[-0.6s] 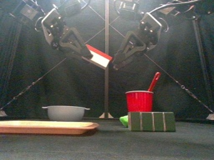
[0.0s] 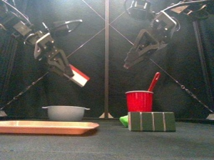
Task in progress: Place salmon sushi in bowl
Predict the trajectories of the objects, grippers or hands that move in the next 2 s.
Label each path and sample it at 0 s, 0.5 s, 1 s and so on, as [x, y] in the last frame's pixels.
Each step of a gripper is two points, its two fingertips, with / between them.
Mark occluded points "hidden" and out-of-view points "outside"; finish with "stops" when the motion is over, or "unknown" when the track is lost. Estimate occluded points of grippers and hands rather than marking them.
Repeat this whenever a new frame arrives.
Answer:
salmon sushi piece: [77, 76] [69, 99] [68, 107] [65, 112] hidden
left gripper: [73, 75]/[71, 76] [67, 97]/[65, 99] [67, 105]/[65, 107] [69, 108]/[60, 109] [70, 109]/[59, 110]

